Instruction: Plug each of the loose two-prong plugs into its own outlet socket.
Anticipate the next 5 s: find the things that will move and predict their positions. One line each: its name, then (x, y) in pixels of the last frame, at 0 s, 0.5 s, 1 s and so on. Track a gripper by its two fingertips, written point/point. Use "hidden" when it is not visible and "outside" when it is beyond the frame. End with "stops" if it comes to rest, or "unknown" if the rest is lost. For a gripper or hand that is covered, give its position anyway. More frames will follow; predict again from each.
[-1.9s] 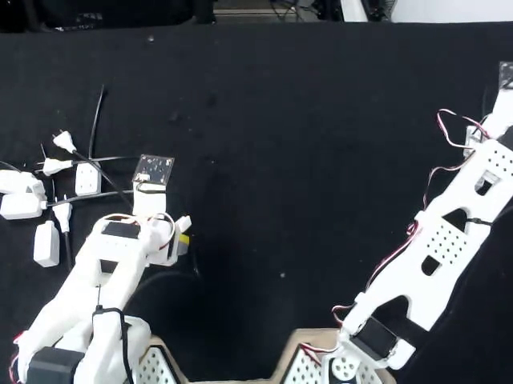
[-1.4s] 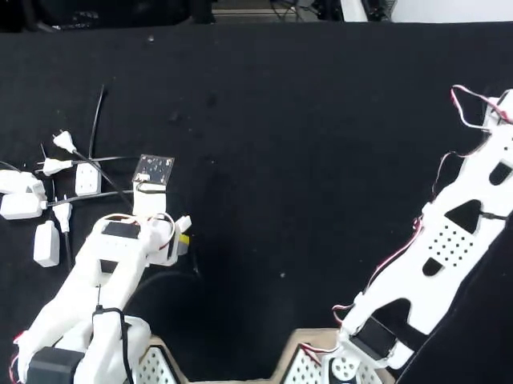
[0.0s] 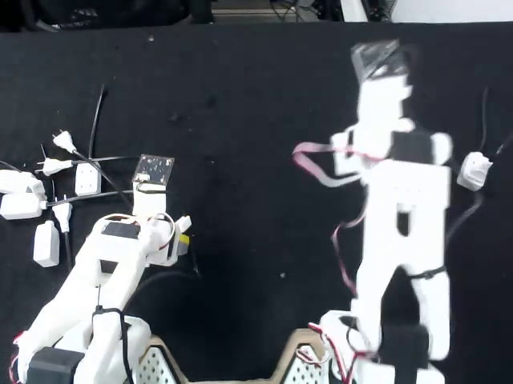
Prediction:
white outlet socket with black cord: (46, 244) (46, 244) (46, 244) (46, 244) (45, 244) (37, 242) hidden hidden hidden hidden (193, 230)
white outlet socket with black cord: (23, 206) (23, 206) (23, 206) (23, 206) (23, 205) (20, 198) (18, 166) (18, 159) stops
white two-prong plug with black cord: (54, 166) (54, 166) (54, 166) (54, 166) (55, 167) (56, 166) (59, 157) hidden hidden (59, 156) (59, 156)
white two-prong plug with black cord: (34, 185) (34, 185) (34, 185) (34, 185) (34, 185) hidden (42, 147) (46, 142) stops
left gripper: (183, 246)/(155, 242) (183, 246)/(155, 242) (142, 247)/(111, 245) (100, 248)/(66, 248) (63, 247)/(29, 250) (37, 238)/(18, 242) (3, 220)/(0, 223) (67, 219)/(54, 218) (154, 230)/(134, 223) (193, 238)/(173, 228) (188, 234)/(163, 224)
right gripper: (365, 170)/(393, 173) (295, 228)/(317, 219) (293, 231)/(315, 222) (291, 234)/(312, 224) (289, 237)/(310, 226) (289, 237)/(310, 226) (290, 237)/(311, 226) (309, 230)/(331, 224) (323, 226)/(346, 224) stops

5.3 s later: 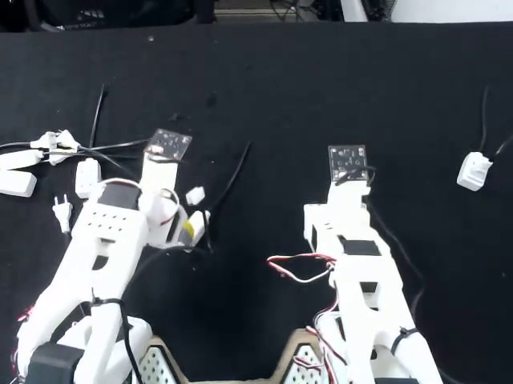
white outlet socket with black cord: (193, 230) (193, 230) (193, 230) (212, 242) (228, 247) (240, 250) (240, 250) (239, 249) (236, 247) (237, 246) (241, 238)
left gripper: (190, 237)/(161, 225) (189, 216)/(155, 206) (169, 224)/(138, 214) (204, 247)/(176, 234) (217, 258)/(192, 244) (228, 252)/(205, 239) (223, 207)/(207, 204) (202, 206)/(186, 211) (181, 218)/(147, 227) (206, 246)/(172, 229) (229, 247)/(201, 232)
right gripper: (325, 226)/(349, 224) (326, 226)/(350, 224) (323, 226)/(346, 224) (329, 224)/(353, 223) (339, 223)/(362, 225) (347, 222)/(370, 226) stops

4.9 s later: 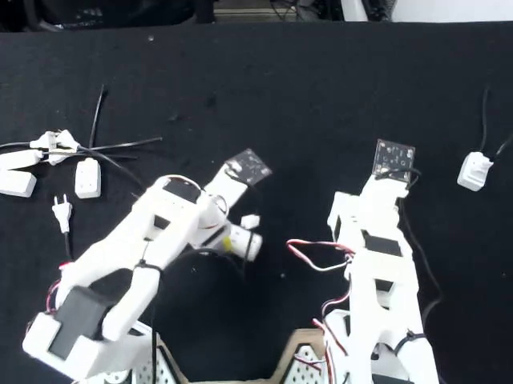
white outlet socket with black cord: (240, 242) (245, 225) (246, 222) (246, 222) (246, 222) (246, 222) (246, 222) (246, 222) (246, 222) hidden (246, 222)
white two-prong plug with black cord: (63, 214) (63, 214) (63, 214) (63, 214) (63, 214) (63, 214) hidden hidden hidden hidden (280, 226)
left gripper: (228, 250)/(200, 234) (232, 239)/(202, 226) (173, 214)/(134, 204) (99, 207)/(61, 208) (80, 218)/(46, 222) (81, 214)/(52, 219) (50, 204)/(37, 207) (134, 207)/(121, 206) (219, 221)/(206, 214) (275, 236)/(262, 226) (251, 232)/(233, 220)
right gripper: (348, 222)/(371, 226) (348, 222)/(371, 226) (348, 222)/(371, 226) (348, 222)/(371, 226) (348, 222)/(371, 226) (348, 222)/(371, 226) (348, 222)/(371, 226) (348, 222)/(371, 226) (351, 221)/(374, 226) (361, 220)/(383, 228) (350, 220)/(373, 227)

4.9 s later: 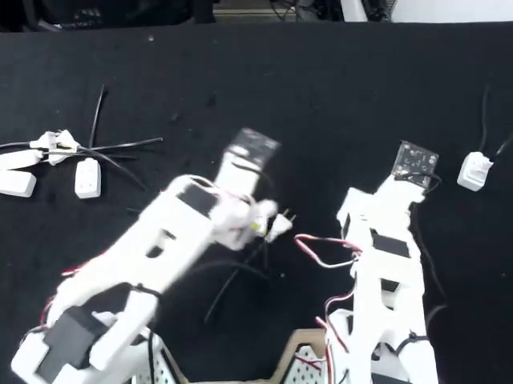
white two-prong plug with black cord: (280, 226) hidden hidden hidden (290, 208) (309, 176) hidden (313, 221) (312, 221) hidden (300, 214)
left gripper: (256, 233)/(238, 221) (231, 226)/(211, 218) (205, 220)/(184, 216) (184, 215)/(163, 214) stops
right gripper: (356, 219)/(378, 226) (328, 223)/(351, 228) (300, 227)/(325, 229) (276, 229)/(299, 231) (284, 207)/(300, 211) (305, 187)/(318, 183) (306, 210)/(318, 200) (305, 223)/(319, 214) (304, 225)/(318, 216) (302, 230)/(316, 219) (300, 225)/(312, 215)

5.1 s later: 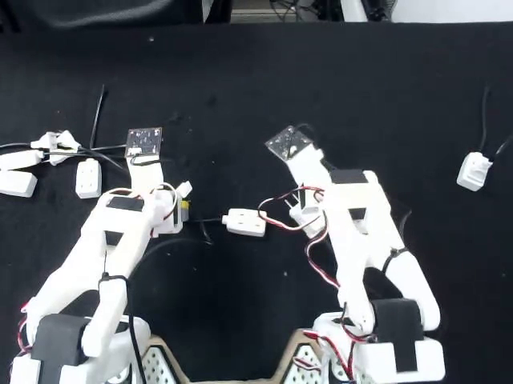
white two-prong plug with black cord: (300, 214) hidden (316, 238) (316, 238) (316, 238) (316, 238) (316, 238) hidden hidden hidden (312, 239)
right gripper: (300, 224)/(311, 214) (314, 245)/(322, 230) (313, 246)/(322, 231) (317, 238)/(331, 223) (322, 231)/(340, 214) (319, 233)/(336, 216) (312, 242)/(324, 226) (303, 250)/(312, 236) (296, 255)/(305, 242) (300, 253)/(309, 239) (309, 247)/(318, 234)

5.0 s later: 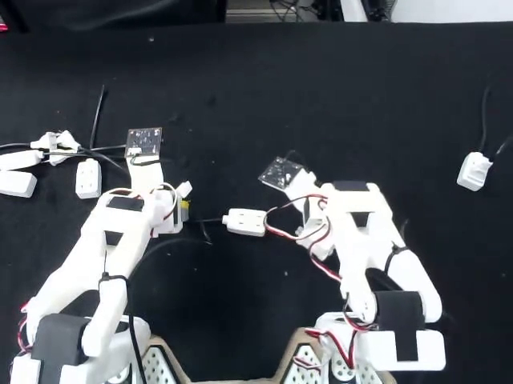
left gripper: (184, 215)/(163, 214) (183, 211)/(159, 209) (182, 206)/(155, 204) (180, 192)/(149, 194) (186, 188)/(153, 192) (191, 189)/(158, 192) stops
right gripper: (309, 247)/(318, 234) (290, 245)/(299, 232) (270, 242)/(281, 231) (235, 240)/(245, 229) (216, 239)/(226, 229) (215, 239)/(224, 228) (217, 236)/(227, 226) (220, 234)/(230, 224) (222, 232)/(231, 223) stops

